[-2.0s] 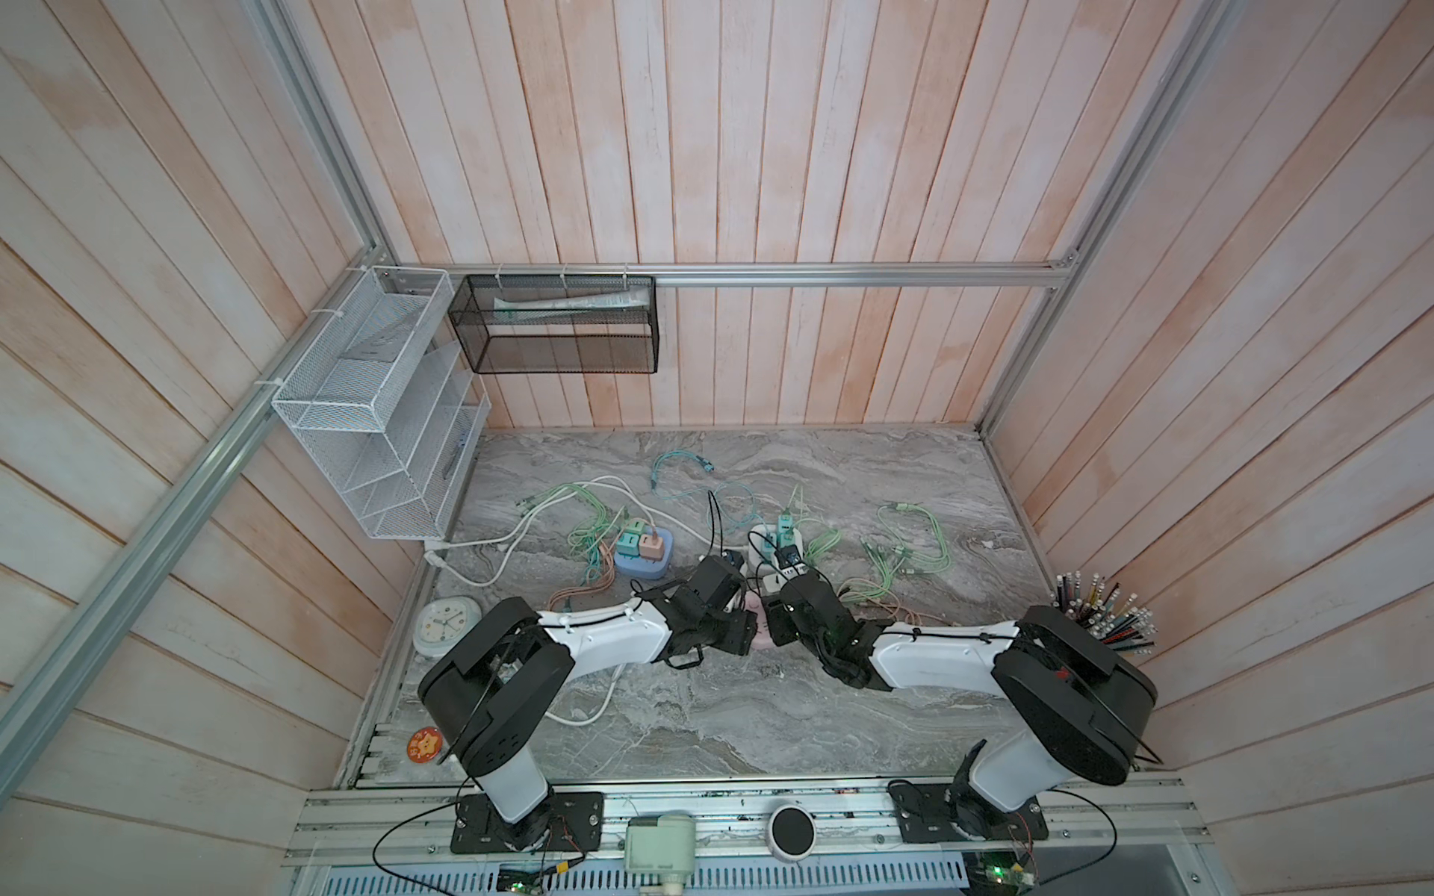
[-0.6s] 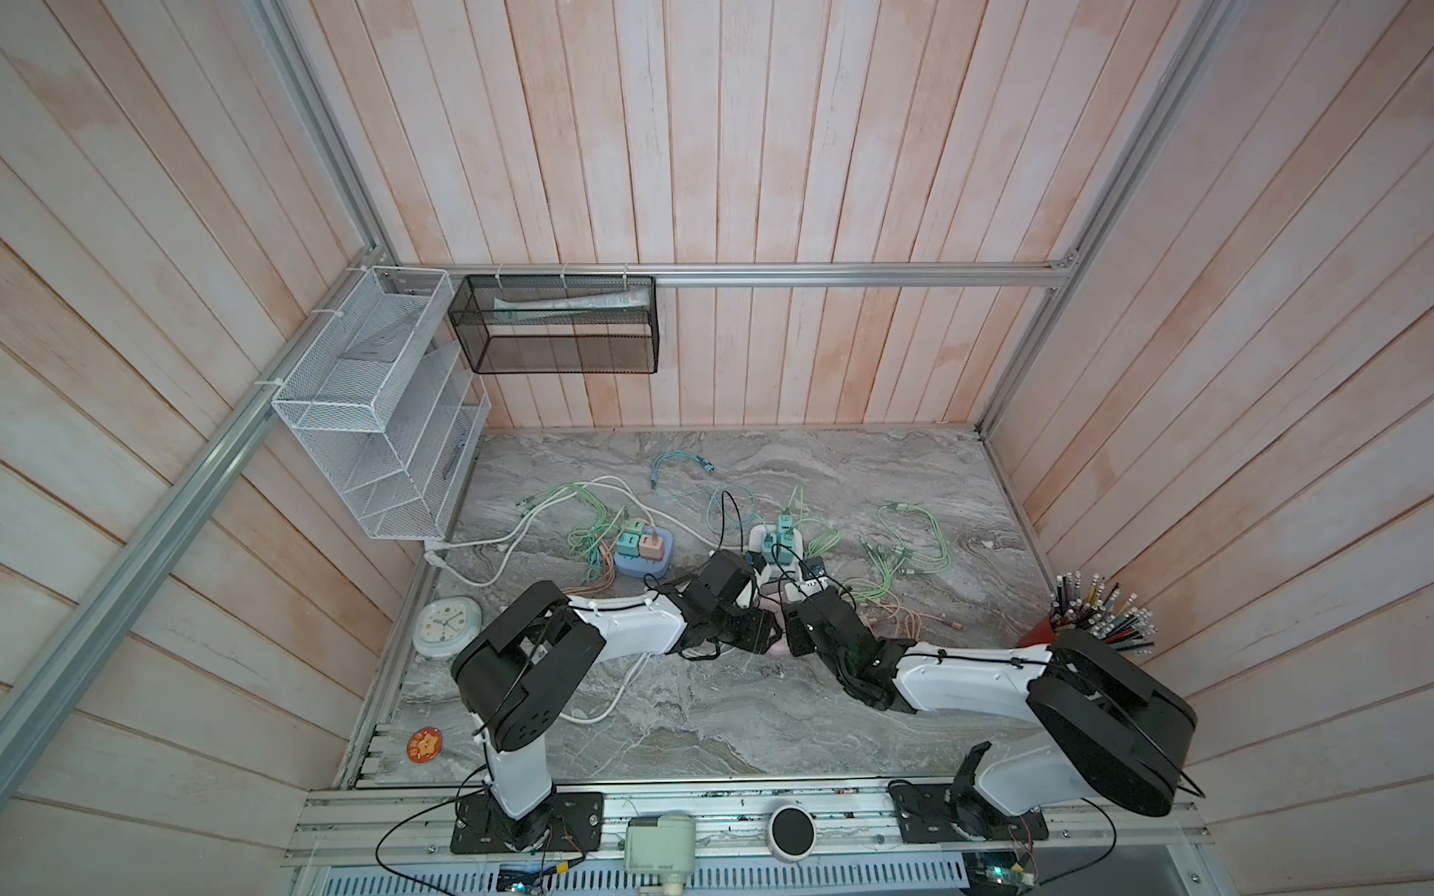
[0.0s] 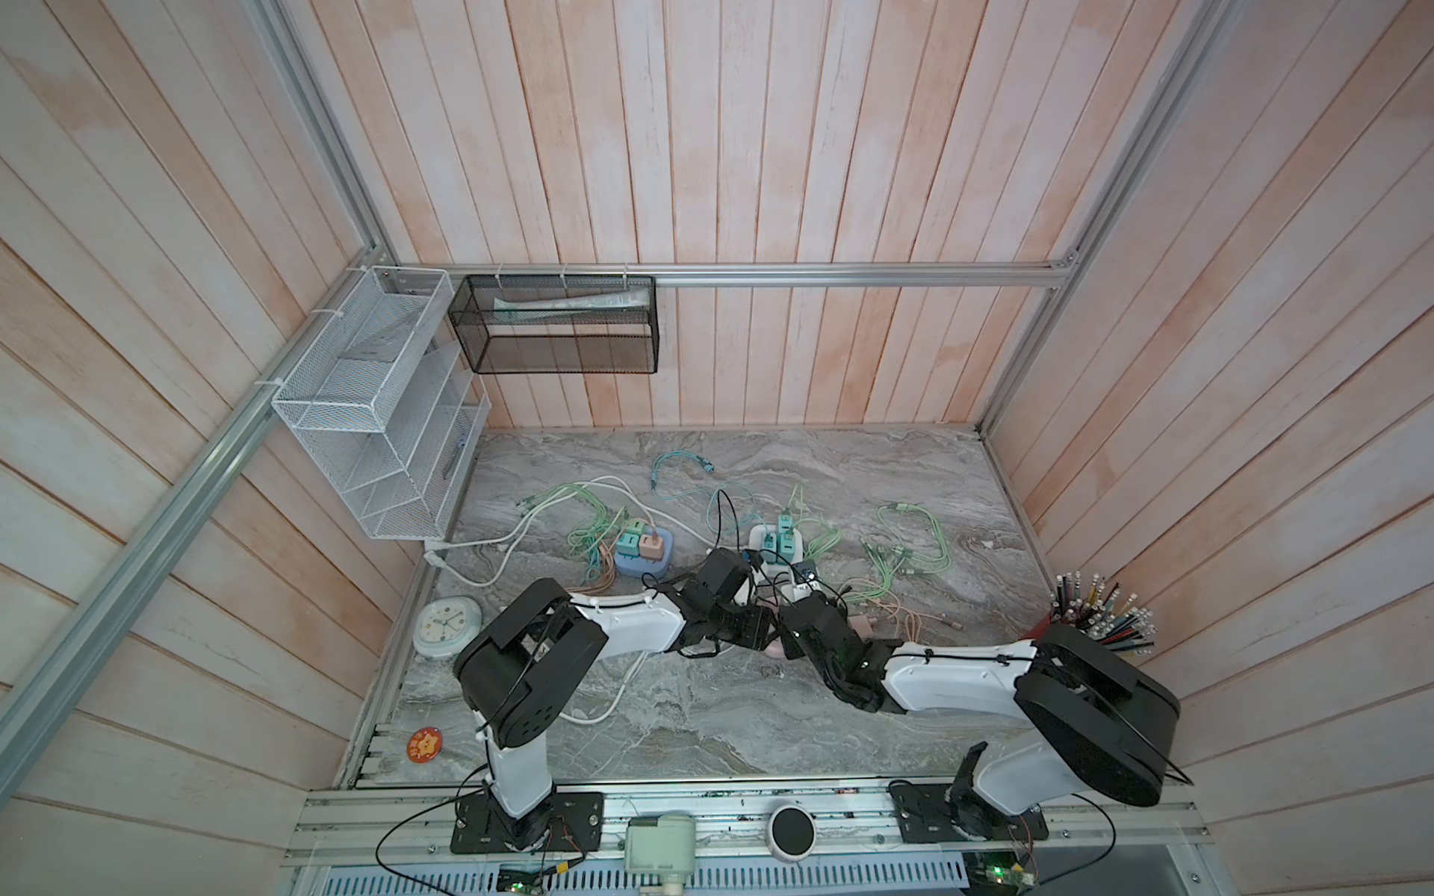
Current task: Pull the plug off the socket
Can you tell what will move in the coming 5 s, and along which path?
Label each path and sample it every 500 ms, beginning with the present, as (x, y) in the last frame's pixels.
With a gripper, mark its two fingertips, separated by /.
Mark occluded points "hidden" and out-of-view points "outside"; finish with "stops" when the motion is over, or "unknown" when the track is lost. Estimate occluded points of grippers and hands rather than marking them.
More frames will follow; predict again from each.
robot's left gripper: (754, 627)/(778, 633) (755, 626)/(779, 632) (754, 625)/(778, 631) (749, 627)/(774, 634) (749, 628)/(775, 637) (743, 634)/(770, 645) (742, 624)/(773, 637) (736, 602)/(770, 616) (691, 571)/(738, 581) (630, 544)/(684, 542) (573, 542)/(627, 526)
robot's right gripper: (781, 607)/(807, 601) (785, 604)/(811, 599) (785, 607)/(811, 602) (804, 598)/(829, 595) (823, 606)/(848, 607) (827, 607)/(851, 610) (829, 609)/(857, 614) (827, 585)/(862, 593) (794, 573)/(825, 571) (754, 566)/(782, 550) (711, 551)/(732, 529)

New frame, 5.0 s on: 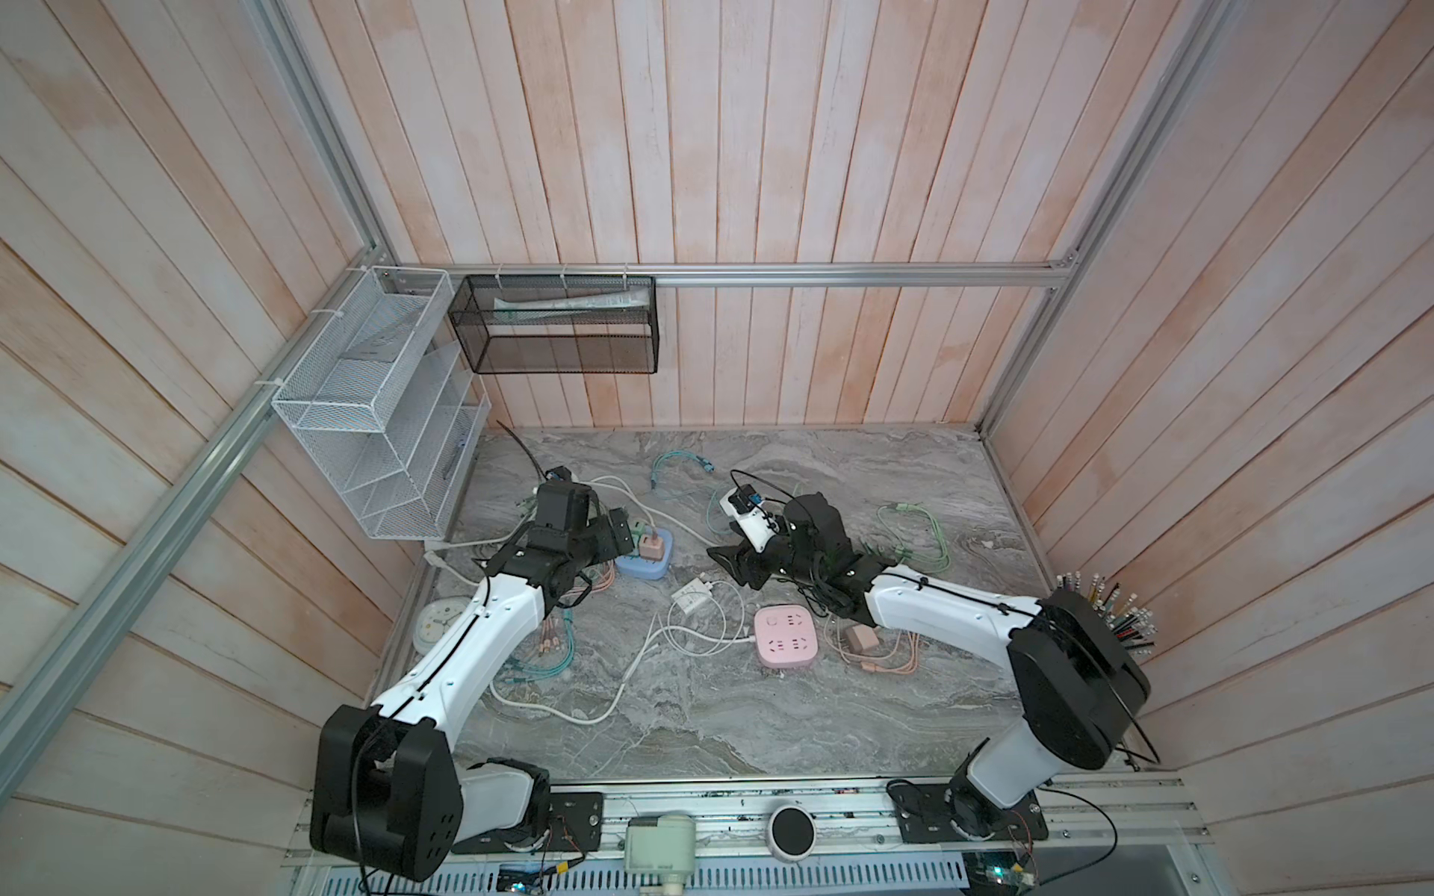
robot's left gripper: (571, 541)/(624, 525) (570, 534)/(620, 521) (581, 519)/(623, 511) (592, 528)/(627, 522) (600, 536)/(635, 532) (605, 536)/(634, 533) (609, 538)/(634, 535) stops
robot's right gripper: (709, 550)/(728, 528) (670, 547)/(683, 524) (655, 546)/(666, 523) (654, 556)/(664, 532) (647, 554)/(656, 530) (644, 562)/(650, 543) (646, 558)/(650, 548) (649, 560)/(652, 550) stops

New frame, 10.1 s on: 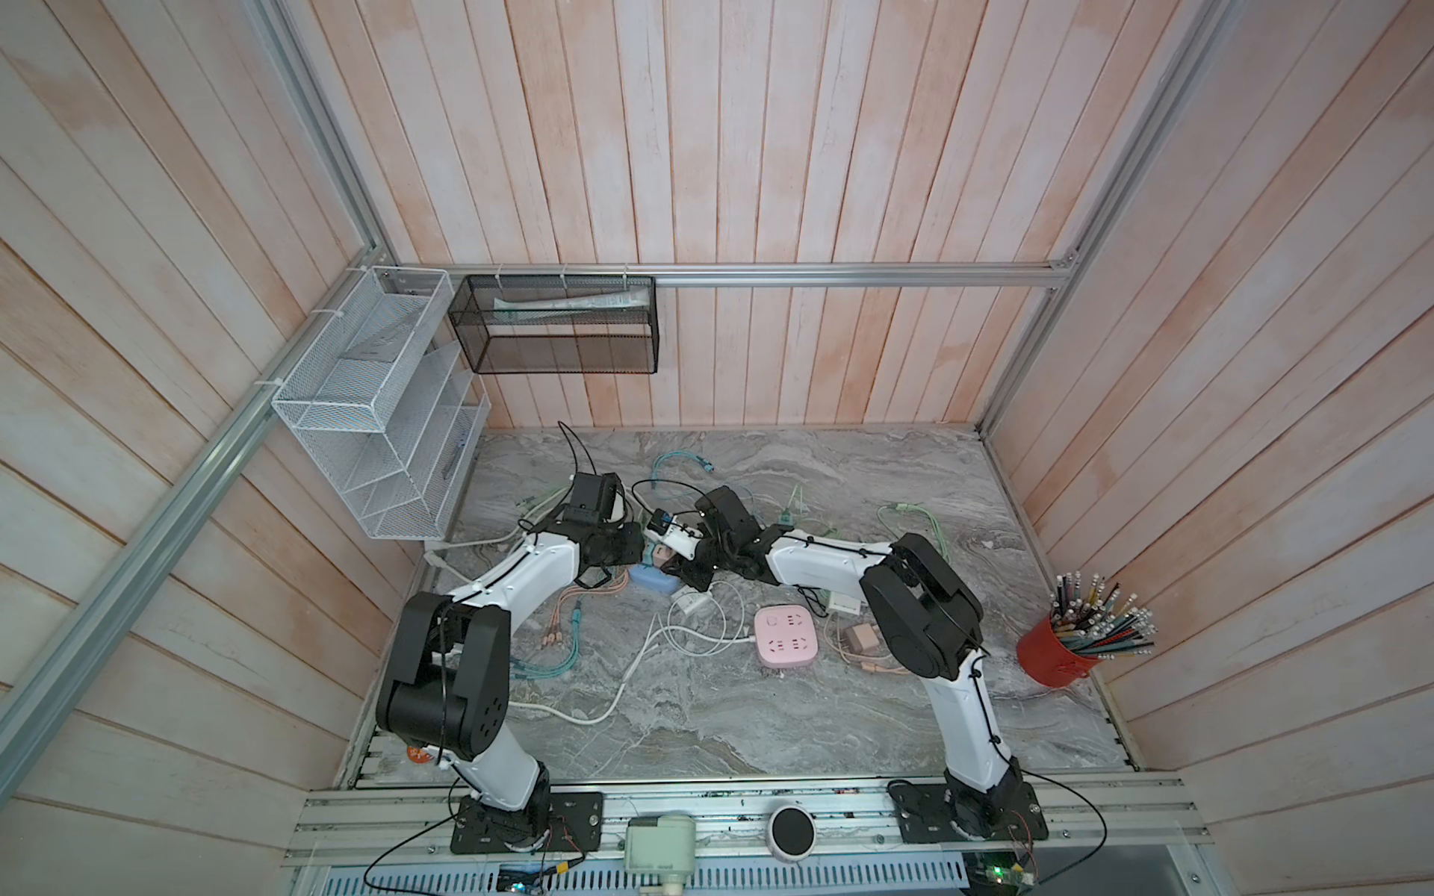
pink plug: (666, 556) (668, 553) (668, 553) (674, 553) (680, 554) (686, 558) (692, 561) (697, 564) (697, 564) (696, 568) (704, 576)
robot's right gripper: (661, 568)/(666, 558) (663, 566)/(667, 556) (665, 564)/(670, 554) (665, 555)/(670, 546) (682, 567)/(687, 558) (702, 572)/(708, 563) (702, 570)/(713, 553) (702, 562)/(716, 541) (677, 525)/(691, 507) (673, 547)/(683, 533) (684, 568)/(688, 562)

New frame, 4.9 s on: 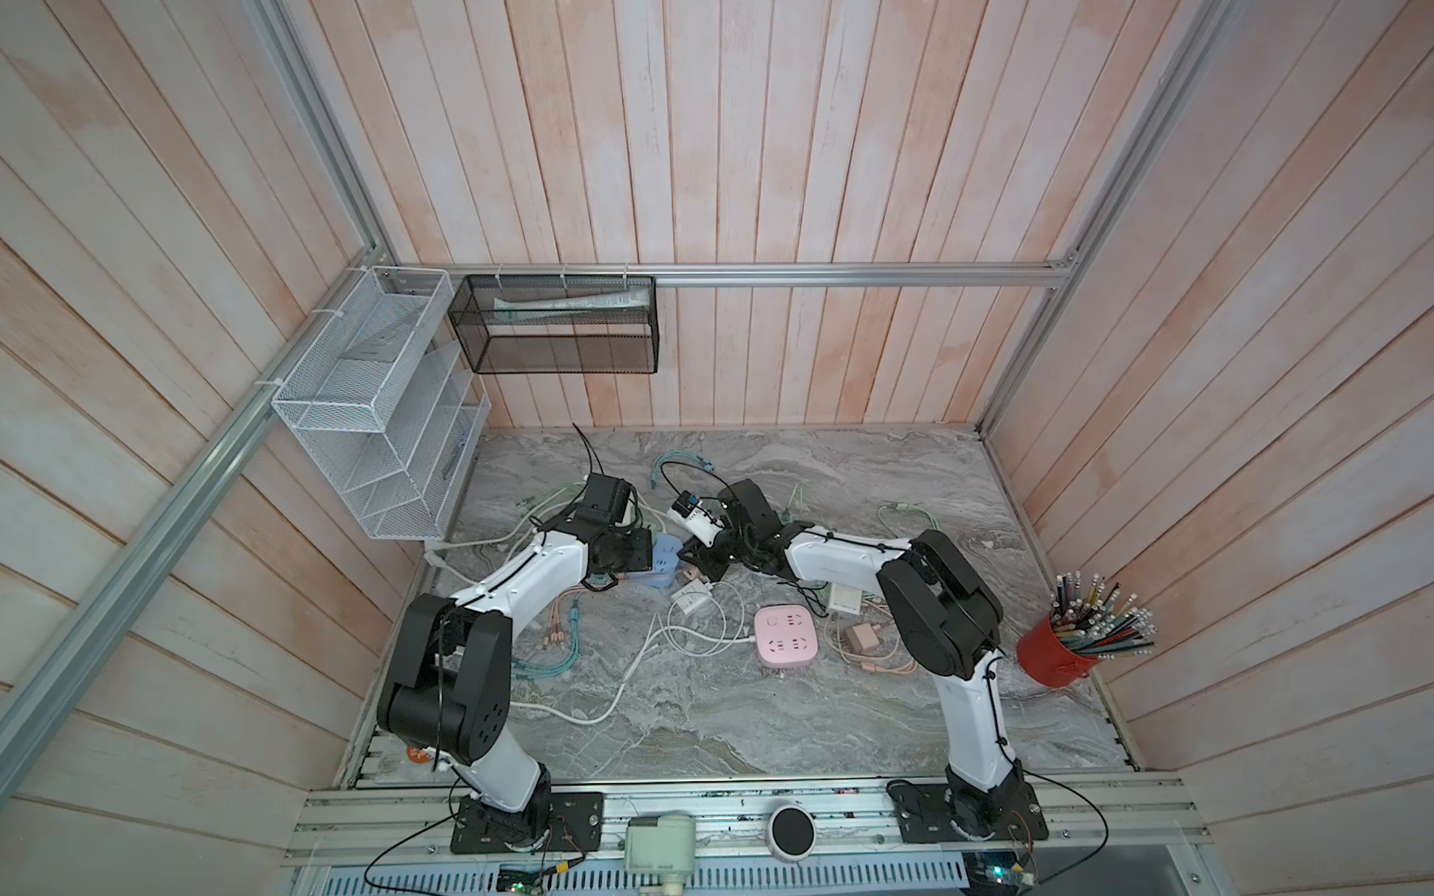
pink plug: (695, 571) (724, 589) stops

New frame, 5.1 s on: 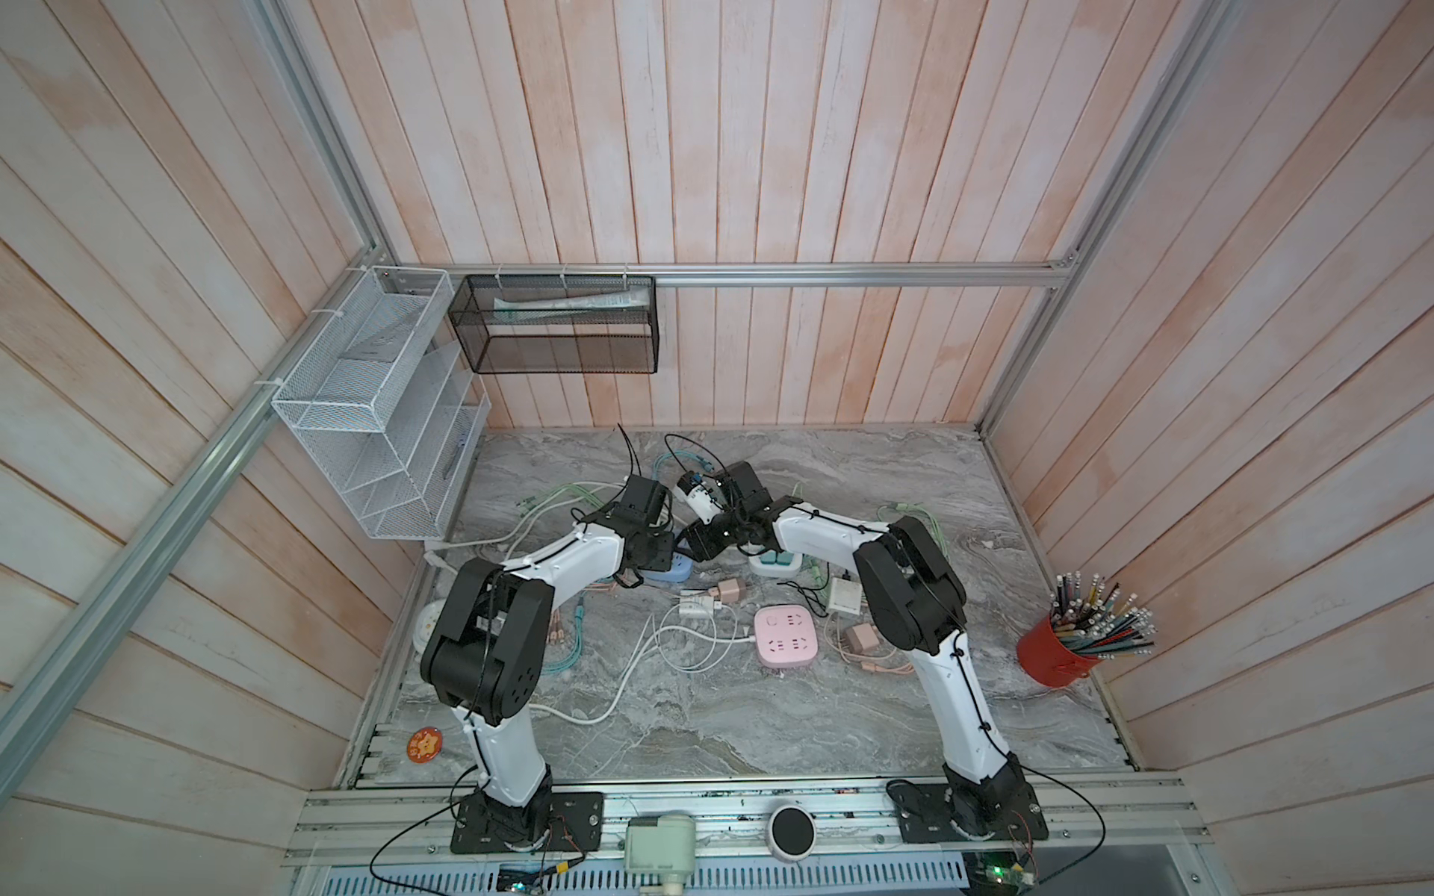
robot's left gripper: (645, 551)/(665, 554) (645, 551)/(666, 552) (643, 551)/(664, 553) (653, 535)/(675, 539) (622, 549)/(644, 549) (593, 558)/(614, 553) (589, 566)/(609, 560) (574, 570)/(622, 559) (584, 533)/(638, 527) (618, 530)/(661, 530) (664, 541)/(694, 544)

